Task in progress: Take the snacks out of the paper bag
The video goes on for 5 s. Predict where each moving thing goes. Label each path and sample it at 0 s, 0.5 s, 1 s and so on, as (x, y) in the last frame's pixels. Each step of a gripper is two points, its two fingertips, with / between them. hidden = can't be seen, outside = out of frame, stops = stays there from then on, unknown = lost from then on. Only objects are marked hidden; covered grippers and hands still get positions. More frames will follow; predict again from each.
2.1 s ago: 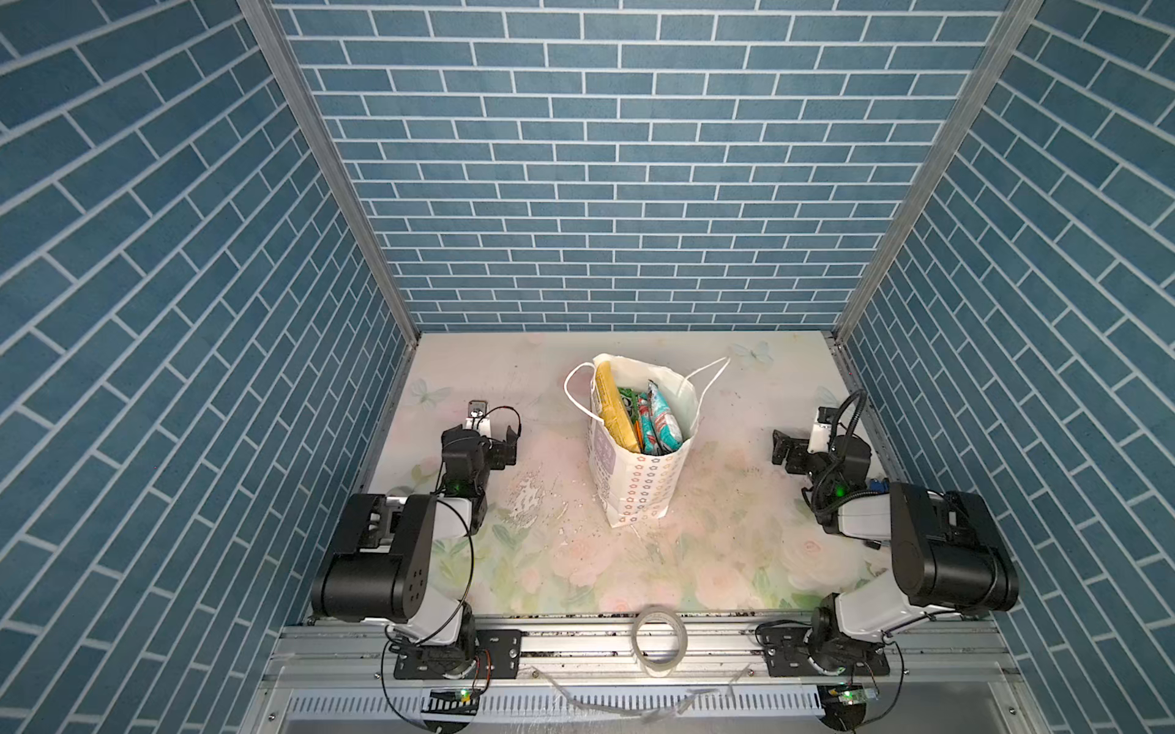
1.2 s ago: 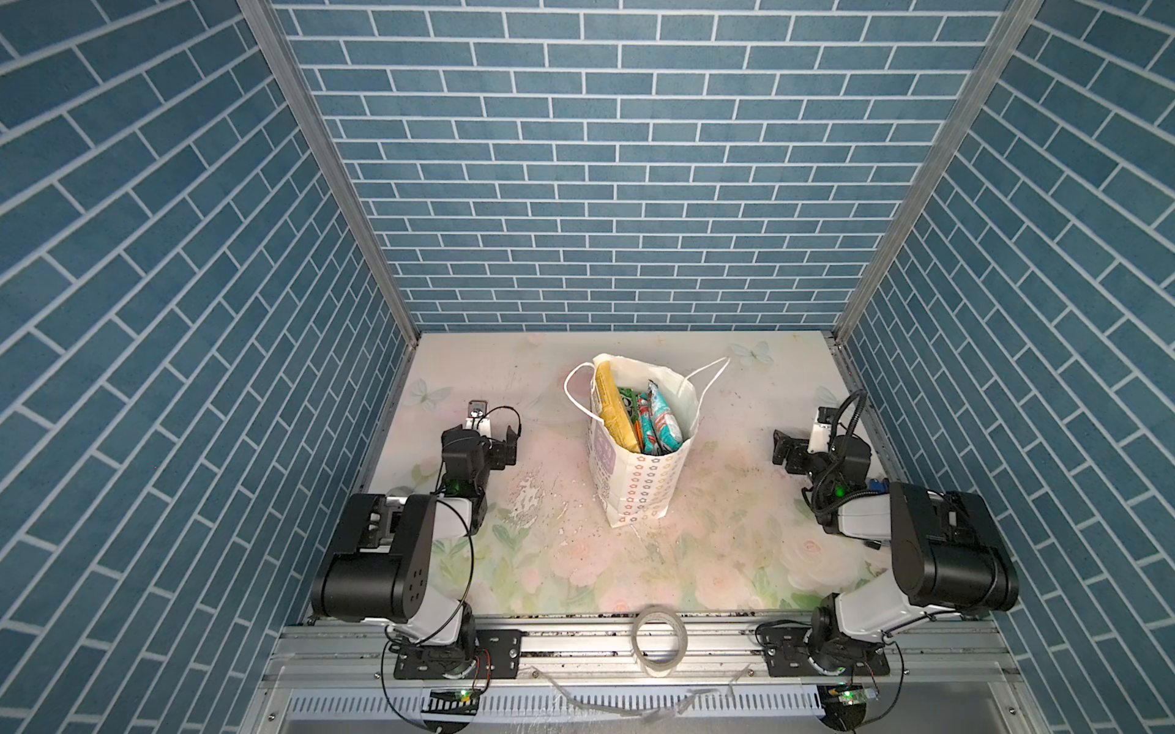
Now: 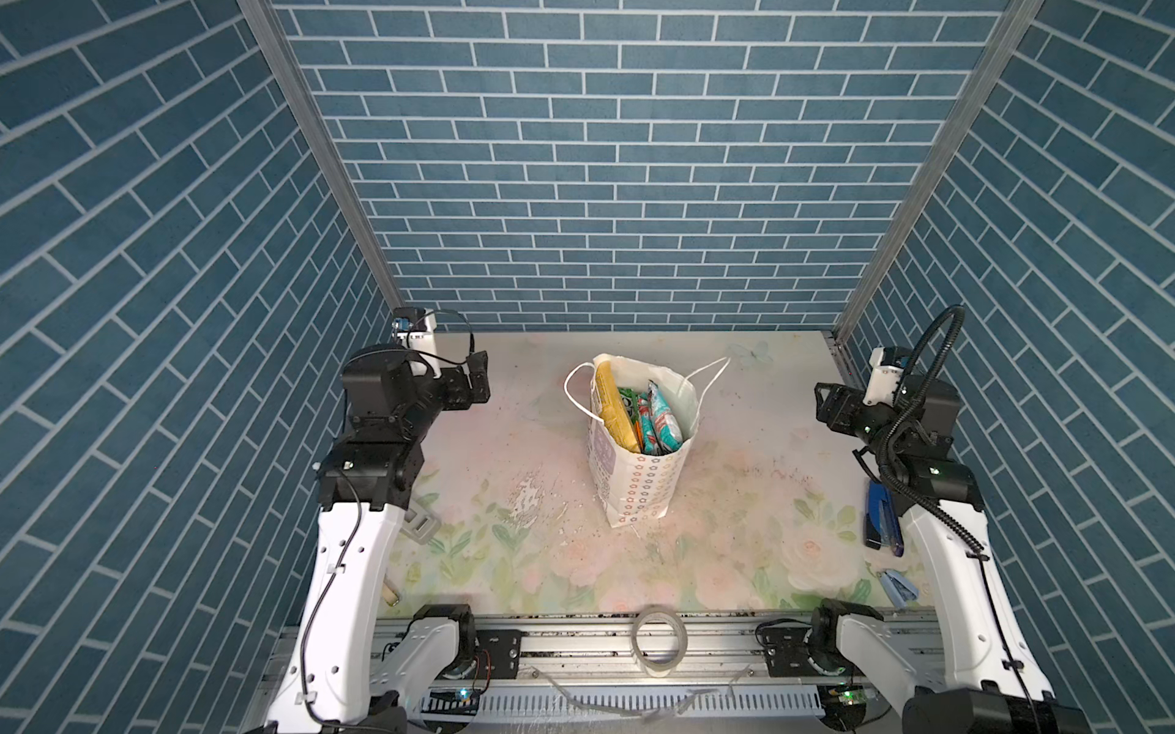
teal Fox's candy packet: (665, 420) (665, 420) (665, 420) (665, 420) (665, 420) (665, 420) (665, 422) (667, 425) (668, 426) (666, 408) (663, 369)
robot's left gripper: (428, 358)/(485, 355) (438, 397)/(496, 390) (492, 370)/(550, 378) (577, 364)/(631, 382) (545, 391)/(589, 398) (551, 396)/(585, 397) (551, 400)/(585, 400) (554, 397)/(590, 396) (549, 394)/(585, 394) stops
robot's right gripper: (817, 386)/(850, 395) (781, 380)/(806, 380) (664, 376)/(685, 369) (662, 388)/(683, 381) (667, 393)/(687, 386) (664, 395)/(683, 390) (657, 398)/(678, 392) (650, 403)/(667, 398) (661, 399)/(661, 399) (655, 385)/(655, 385) (658, 347)/(658, 347)

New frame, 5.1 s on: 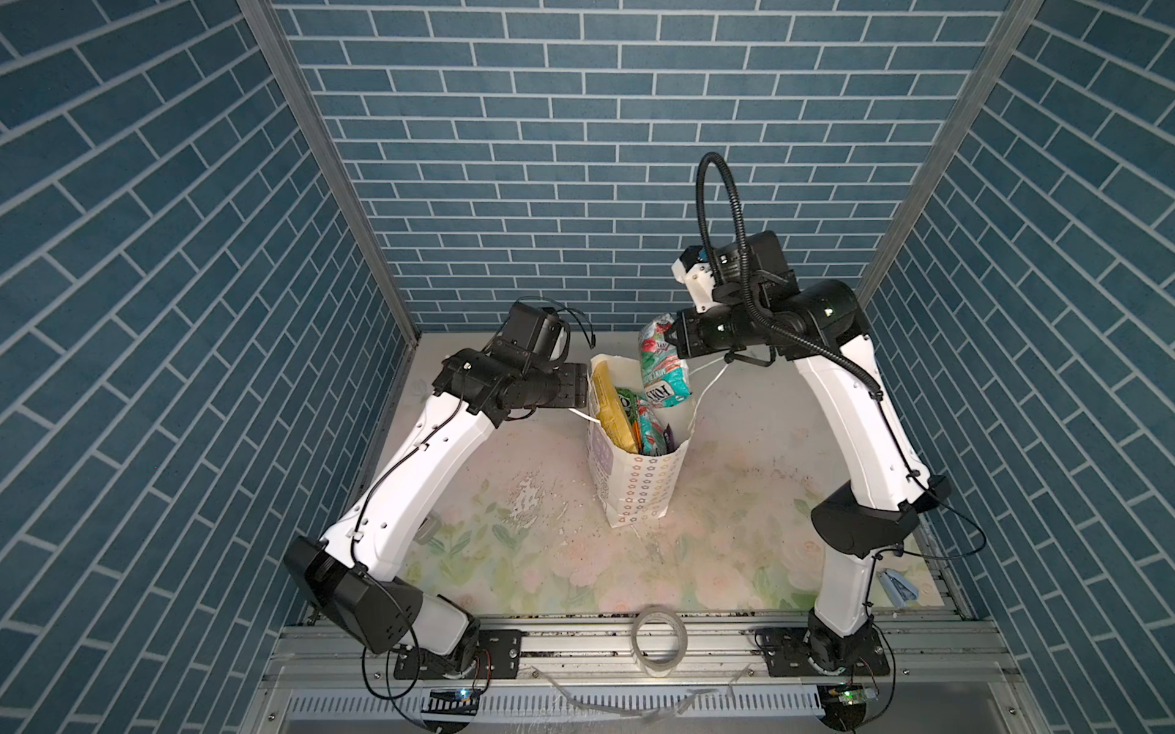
teal Fox's candy packet: (663, 361) (733, 306) (789, 355) (756, 431) (736, 438) (749, 454) (756, 463) stops
robot's left gripper: (547, 386)/(586, 386) (539, 383)/(579, 383) (522, 378)/(564, 380) (523, 372)/(565, 374) (528, 375)/(571, 381) (567, 381)/(605, 390) (581, 396)/(606, 400) (581, 406)/(598, 409) (585, 408)/(596, 410) (590, 408)/(600, 409) (580, 407)/(599, 410)
robot's right gripper: (667, 335)/(667, 335) (749, 276)/(749, 276) (822, 332)/(822, 332) (760, 406)/(760, 406) (747, 417)/(747, 417) (770, 443)/(777, 447) (787, 414)/(803, 420) (768, 333)/(784, 335) (657, 388)/(671, 385) (632, 401)/(644, 397) (629, 403)/(641, 399)

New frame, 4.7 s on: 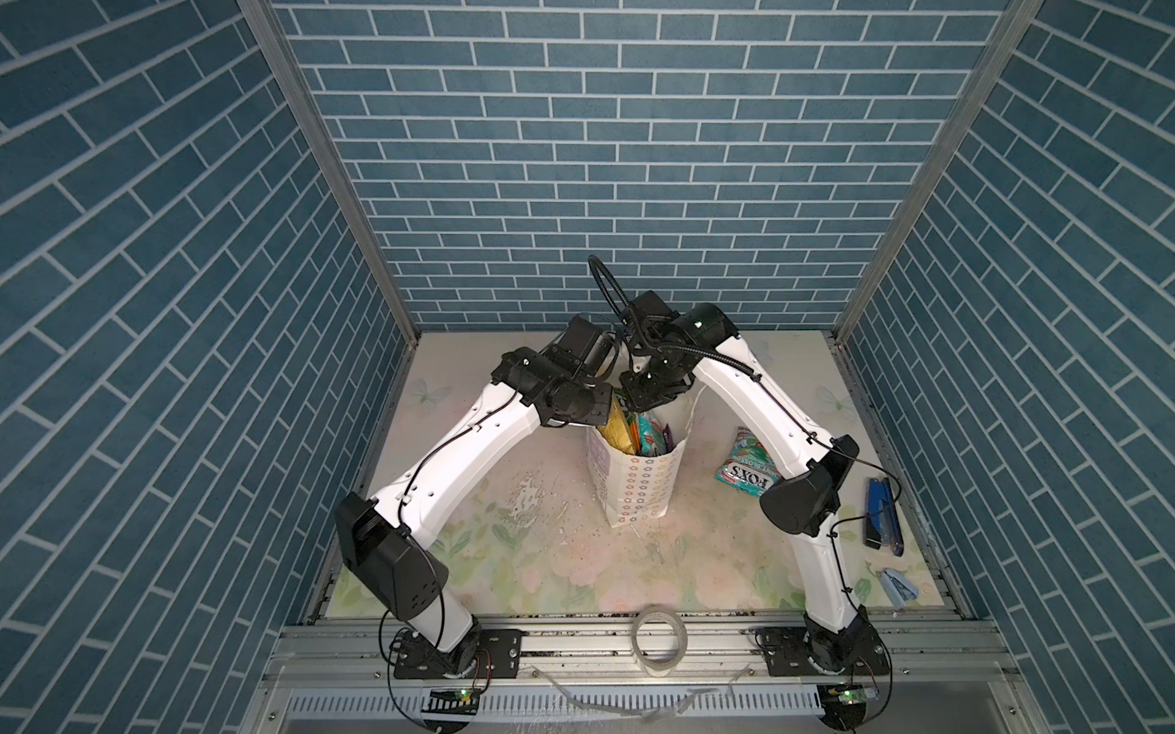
green Fox's candy packet: (626, 413) (624, 413) (624, 413) (624, 413) (624, 403) (625, 392) (626, 380) (643, 340) (737, 295) (787, 358) (748, 392)
robot's left gripper: (587, 408)/(598, 409) (579, 407)/(600, 410) (576, 404)/(597, 408) (575, 403)/(596, 407) (570, 402)/(590, 405) (567, 400)/(588, 403) (567, 399)/(588, 401) (567, 399)/(588, 402) (564, 397)/(585, 400) stops
robot's right gripper: (630, 407)/(642, 402) (624, 405)/(636, 401) (627, 404)/(628, 404) (626, 400)/(626, 400) (627, 388)/(627, 388) (628, 378)/(628, 378) (634, 367)/(634, 367) (656, 333)/(656, 333) (741, 268)/(741, 268) (804, 320)/(804, 320) (751, 375)/(751, 375)

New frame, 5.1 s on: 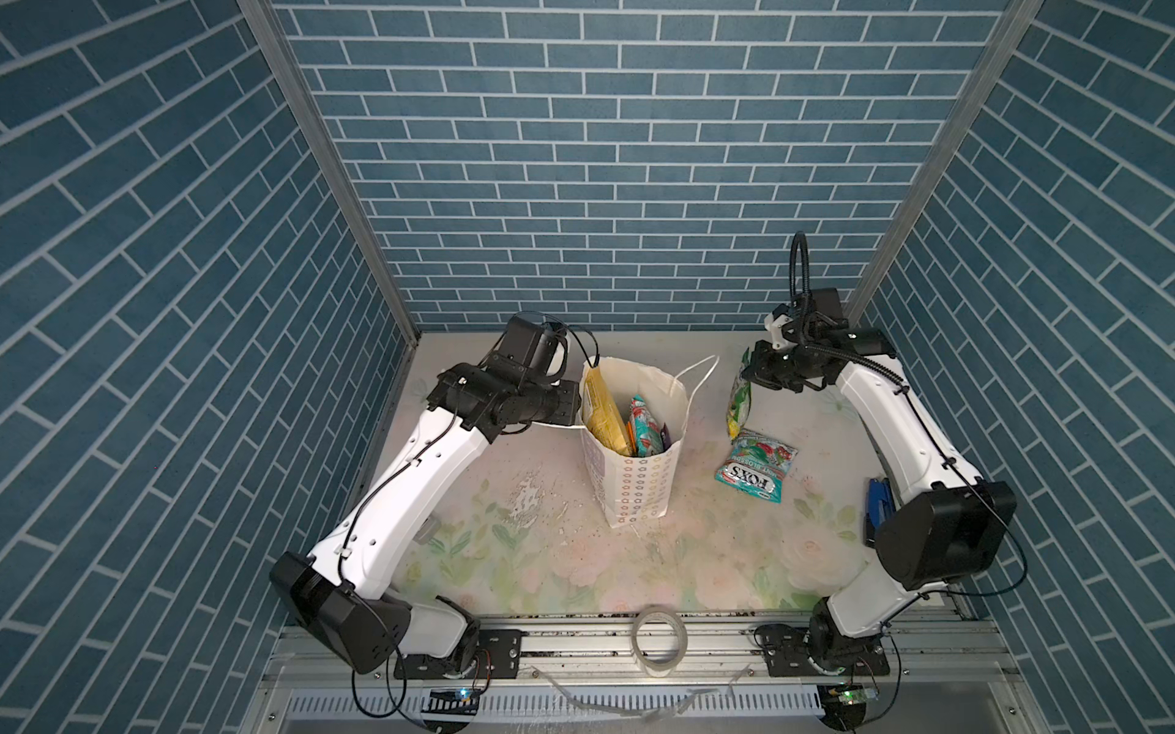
green Fox's candy packet: (740, 395) (700, 398) (707, 411) (708, 420) stops
robot's left gripper: (557, 400)/(579, 403) (558, 401)/(580, 404) (556, 407)/(578, 411) (555, 399)/(577, 402) (550, 393)/(573, 397) (559, 391)/(582, 394) (578, 383)/(601, 384) (587, 370)/(608, 370) (615, 376)/(632, 378) (613, 387)/(630, 389) (614, 391)/(634, 392)
robot's right gripper: (743, 374)/(743, 374) (705, 388)/(705, 388) (729, 413)/(729, 413) (732, 427)/(741, 431) (731, 410)/(743, 415) (694, 370)/(702, 375) (672, 379)/(682, 383) (660, 387)/(671, 389) (667, 393)/(678, 394) (689, 384)/(702, 386) (698, 380)/(710, 383)

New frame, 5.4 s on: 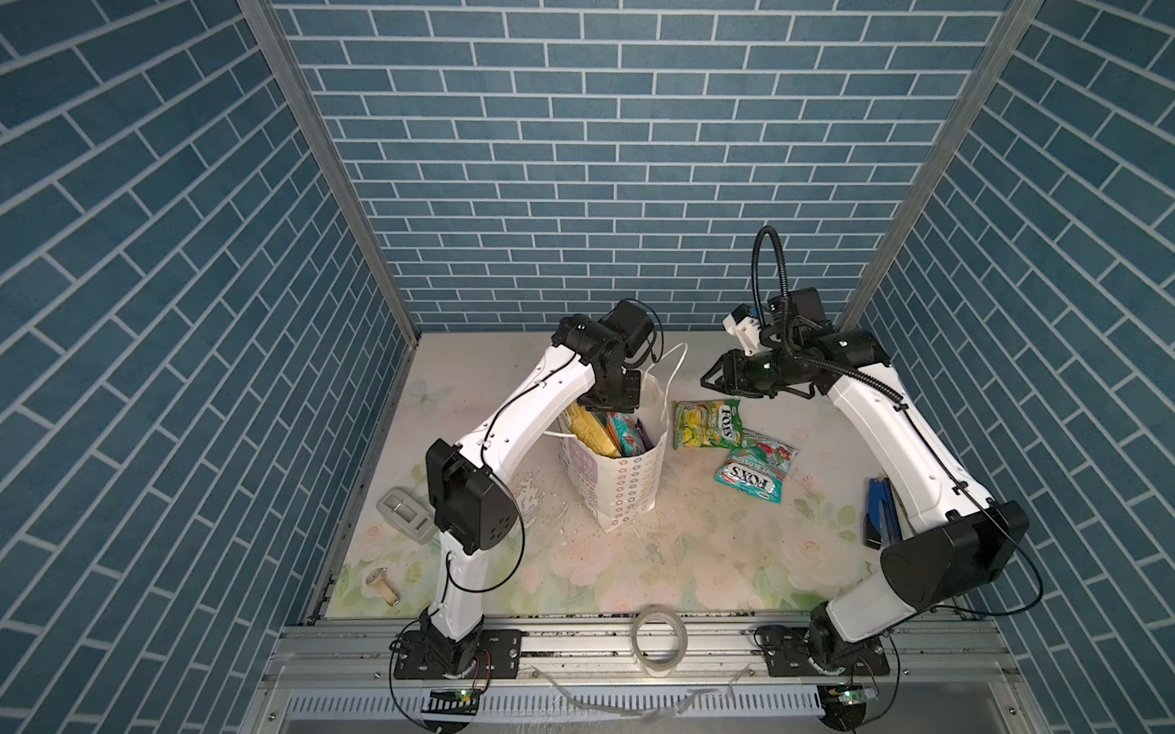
teal Fox's candy packet: (624, 433) (626, 433) (624, 431) (628, 428) (625, 421) (621, 414) (588, 389) (548, 360) (500, 357) (502, 425) (532, 461)
robot's left gripper: (607, 407)/(626, 407) (609, 403)/(623, 404) (617, 402)/(617, 402) (625, 397)/(626, 397) (625, 387)/(625, 387) (618, 366)/(618, 366) (597, 341)/(597, 341) (544, 313)/(544, 313) (486, 303)/(486, 303) (492, 378)/(492, 378) (524, 420)/(524, 420)

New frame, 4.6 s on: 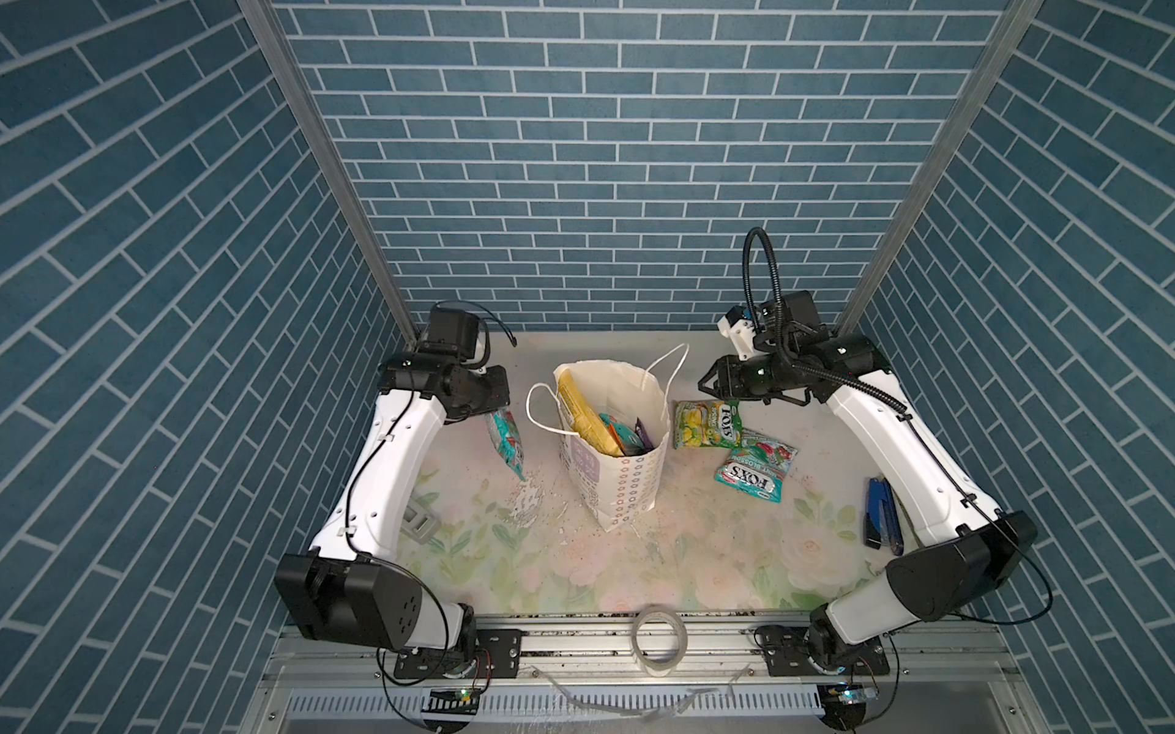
teal Fox's candy packet: (505, 442) (534, 463) (540, 473) stops
robot's left gripper: (498, 399)/(499, 399) (530, 425)/(530, 425) (525, 437)/(526, 437) (511, 449)/(519, 447) (491, 402)/(501, 400) (543, 387)/(556, 389) (589, 400)/(604, 401) (559, 422)/(572, 421) (554, 420)/(561, 418) (566, 400)/(566, 400) (582, 374)/(582, 374)
robot's right gripper: (699, 387)/(712, 387) (699, 389)/(713, 389) (701, 390)/(715, 390) (700, 392)/(713, 392) (710, 392)/(725, 392) (707, 394)/(723, 394) (701, 400)/(715, 400) (690, 399)/(704, 400) (689, 398)/(702, 399) (679, 390)/(692, 390) (670, 389)/(684, 391)

